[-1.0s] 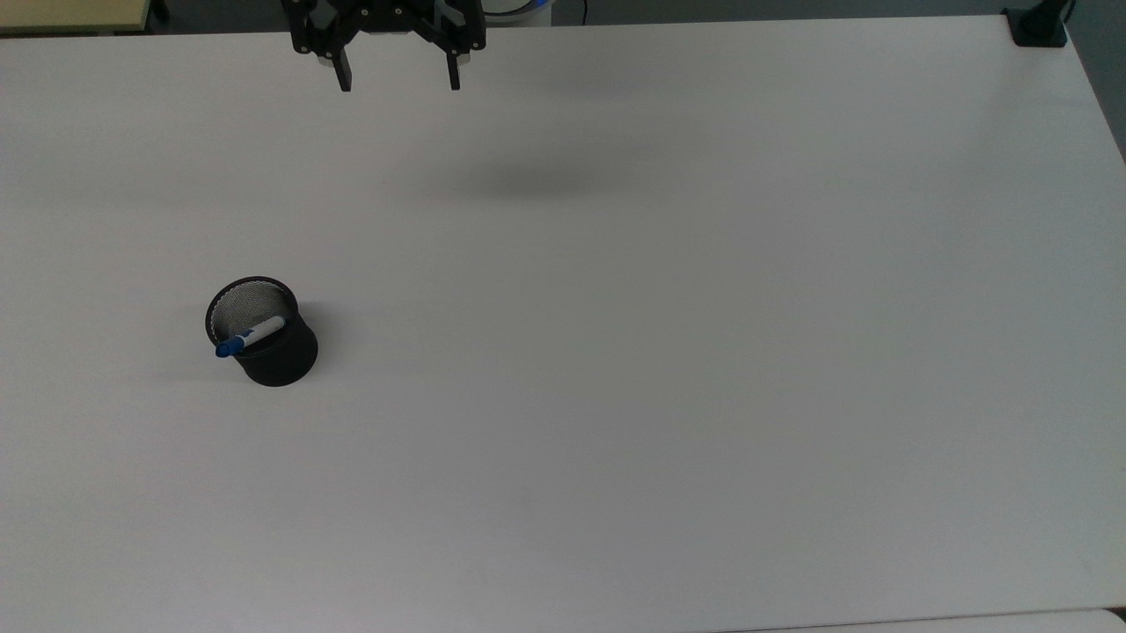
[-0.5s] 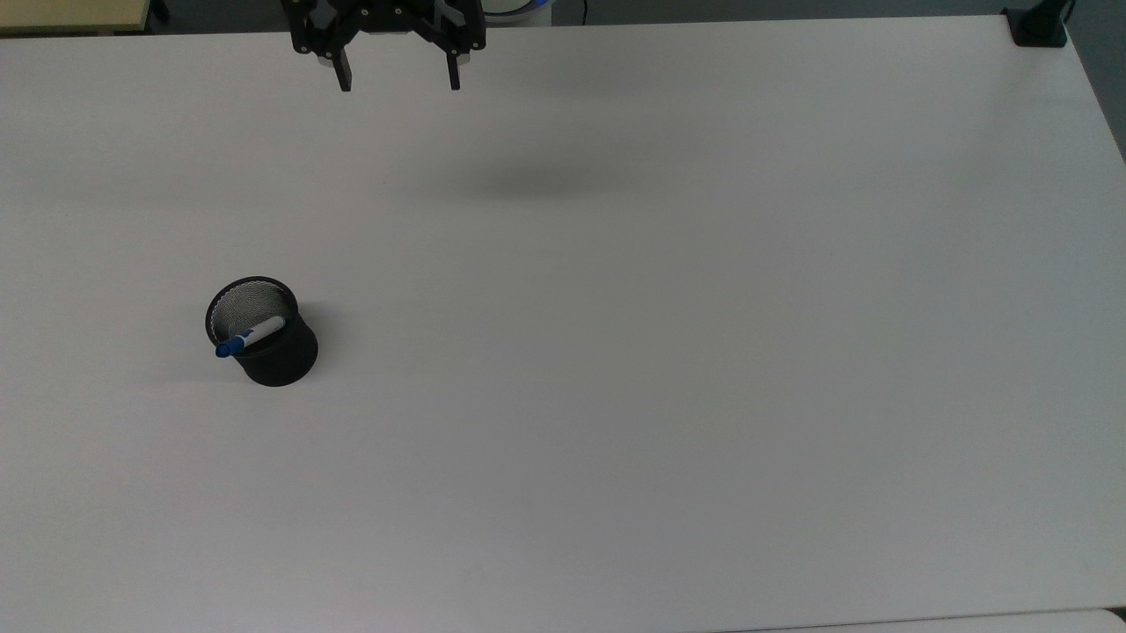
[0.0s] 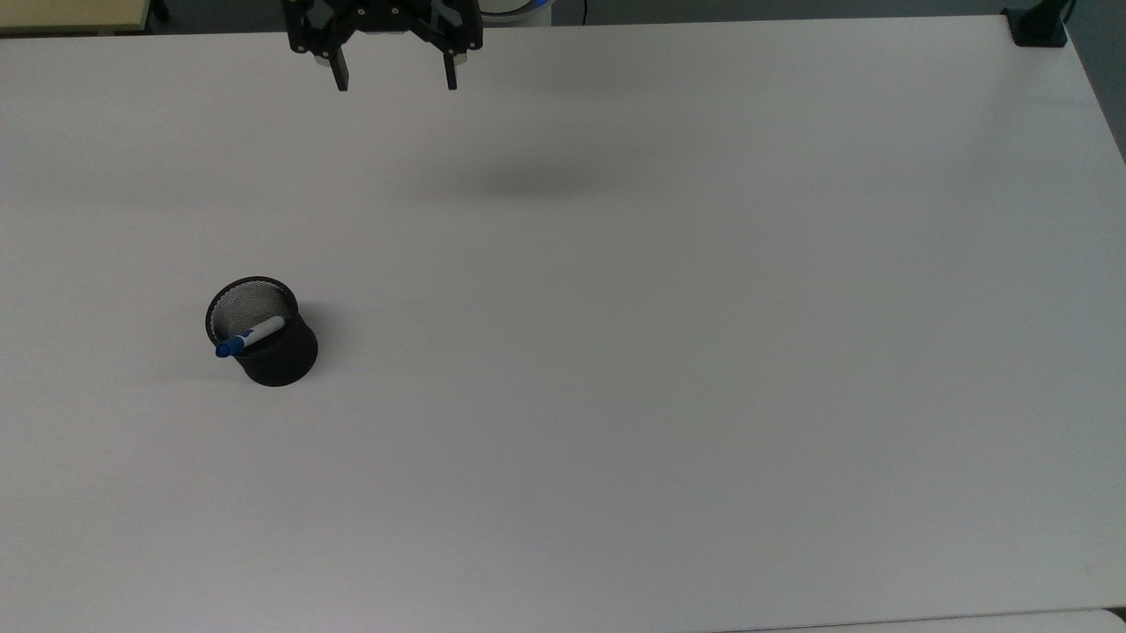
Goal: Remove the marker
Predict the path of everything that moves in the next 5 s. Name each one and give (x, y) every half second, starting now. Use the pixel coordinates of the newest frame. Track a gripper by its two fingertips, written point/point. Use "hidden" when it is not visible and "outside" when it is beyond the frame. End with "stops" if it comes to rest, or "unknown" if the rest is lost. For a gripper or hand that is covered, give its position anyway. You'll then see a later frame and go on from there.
white marker with blue cap: (255, 334) (255, 334) (255, 334) (255, 334) (254, 334) (245, 334) (219, 324) (204, 217) (320, 145) (388, 210) (401, 247)
gripper: (346, 83)/(444, 81) (286, 94)/(387, 98) (178, 200)/(276, 219) (184, 302)/(272, 322) (195, 338)/(268, 355) (207, 358)/(226, 363) (177, 344)/(193, 348) (143, 218)/(160, 223) (302, 181)/(318, 182) (374, 258)/(387, 258) (381, 298)/(395, 298)

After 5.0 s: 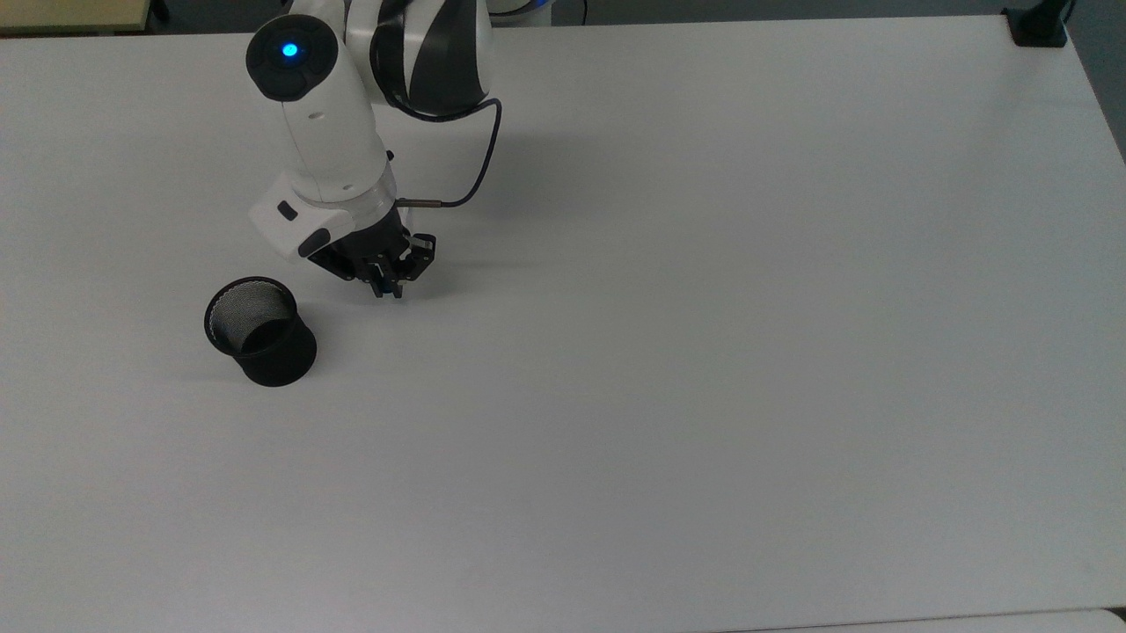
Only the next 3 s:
white marker with blue cap: (399, 246) (414, 253) (421, 253) (416, 253) (404, 253) stops
gripper: (381, 296)/(395, 296) (360, 301)/(413, 304) (326, 241)/(408, 247) (310, 75)/(404, 90) (318, 32)/(412, 46) stops

